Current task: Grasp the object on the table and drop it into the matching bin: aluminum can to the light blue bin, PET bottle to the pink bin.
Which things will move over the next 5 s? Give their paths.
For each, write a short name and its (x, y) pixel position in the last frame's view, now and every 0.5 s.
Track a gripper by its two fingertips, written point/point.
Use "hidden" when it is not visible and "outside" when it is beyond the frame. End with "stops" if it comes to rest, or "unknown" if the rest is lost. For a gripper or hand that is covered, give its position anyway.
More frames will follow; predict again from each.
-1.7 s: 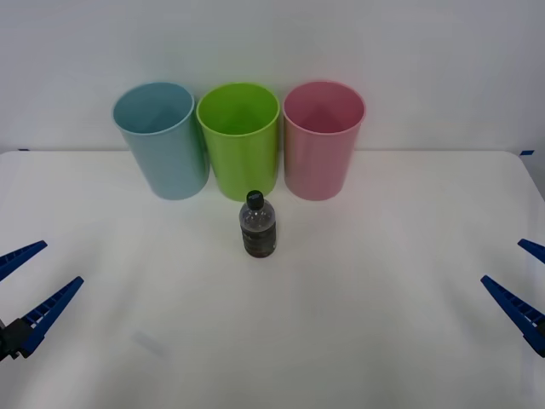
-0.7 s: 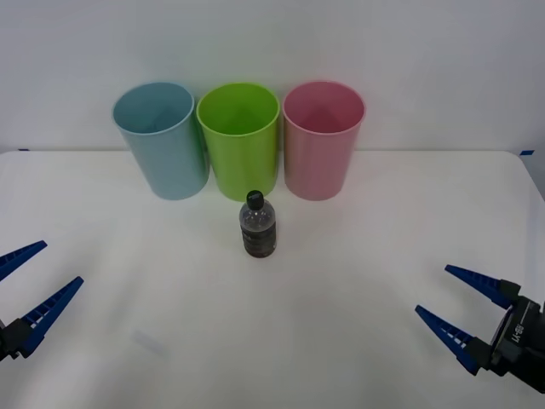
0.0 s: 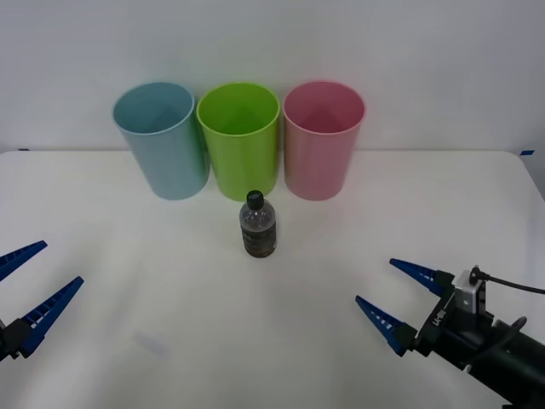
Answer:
PET bottle with black cap: (258, 226) (258, 226) (258, 226) (258, 226) (258, 226) (258, 226) (258, 226) (257, 225) (257, 224) (260, 224) (272, 226)
robot's right gripper: (362, 296)/(393, 262) (324, 283)/(358, 251) (291, 267)/(329, 237) (269, 258)/(309, 230) (248, 252)/(287, 224) (236, 239)/(275, 214) (233, 235)/(273, 210) (232, 234)/(270, 211) (246, 225)/(256, 219) (245, 224)/(253, 219) (261, 225)/(269, 219)

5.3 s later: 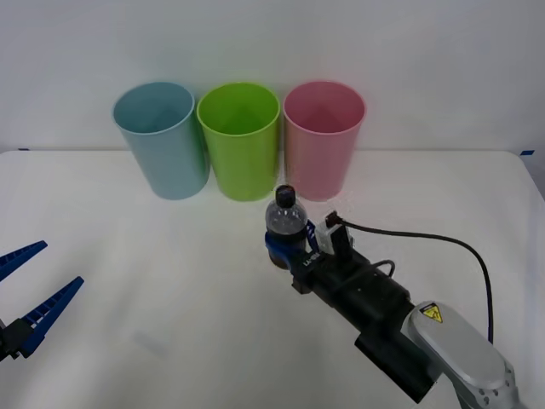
PET bottle with black cap: (286, 229) (312, 215) (334, 175) (348, 132) (358, 88) (351, 61) (334, 53) (329, 51) (330, 50) (321, 90) (311, 129)
robot's right gripper: (273, 227)/(282, 221) (296, 212)/(305, 205) (315, 177)/(324, 169) (335, 129)/(343, 122) (343, 83)/(352, 79) (335, 59)/(343, 56) (316, 50)/(325, 47) (314, 49)/(322, 46) (313, 49)/(328, 45) (308, 55)/(351, 41) (330, 75)/(373, 58)

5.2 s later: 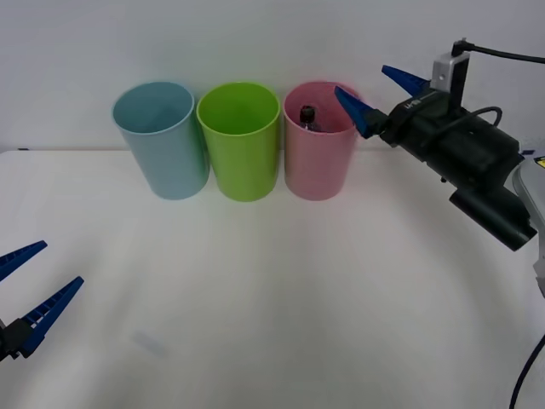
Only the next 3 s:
robot's right gripper: (340, 88)/(383, 69) (359, 132)/(400, 107) (378, 200)/(415, 168) (389, 252)/(425, 213) (404, 294)/(438, 252) (430, 325)/(457, 278) (455, 337)/(480, 293)

